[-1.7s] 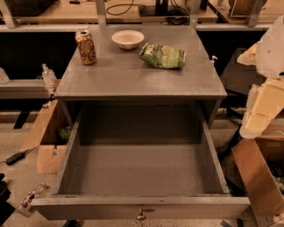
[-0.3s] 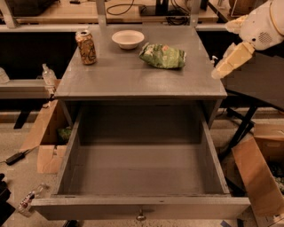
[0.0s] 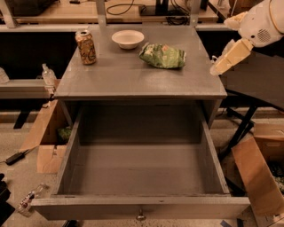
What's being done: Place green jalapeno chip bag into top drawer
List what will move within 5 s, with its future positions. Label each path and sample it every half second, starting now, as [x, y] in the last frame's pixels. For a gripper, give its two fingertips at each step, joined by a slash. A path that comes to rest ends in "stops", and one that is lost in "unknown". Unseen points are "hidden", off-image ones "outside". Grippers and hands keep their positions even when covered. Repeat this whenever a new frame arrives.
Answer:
robot gripper: [213, 72]/[225, 23] [200, 74]/[212, 27] [184, 73]/[198, 29] [167, 70]/[184, 30] [157, 70]/[175, 32] [152, 70]/[169, 33] [150, 69]/[166, 31] [158, 66]/[175, 27] [166, 67]/[182, 32] [170, 65]/[184, 40] [172, 58]/[177, 48]

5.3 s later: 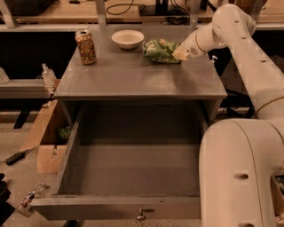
green jalapeno chip bag: [162, 51] [162, 51] [160, 51] [167, 44] [179, 29] [196, 22] [199, 23] [207, 24] [223, 37] [225, 70] [202, 128]
robot gripper: [173, 55]/[175, 51] [172, 55]/[174, 51] [170, 54]/[173, 49] [176, 36]/[178, 31] [188, 15]/[189, 10] [207, 1]/[208, 0] [209, 0]/[211, 0] [221, 2]/[222, 0] [243, 14]/[245, 10] [246, 49]/[249, 41] [217, 113]/[219, 107]

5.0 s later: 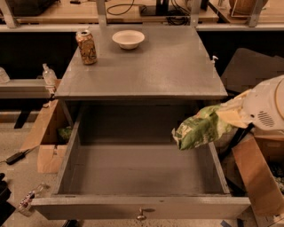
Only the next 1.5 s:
green jalapeno chip bag: [202, 128] [197, 136] [194, 140] [192, 165]
robot gripper: [217, 113]/[219, 107] [210, 121]/[213, 116] [206, 125]/[209, 118] [200, 143]/[226, 103]

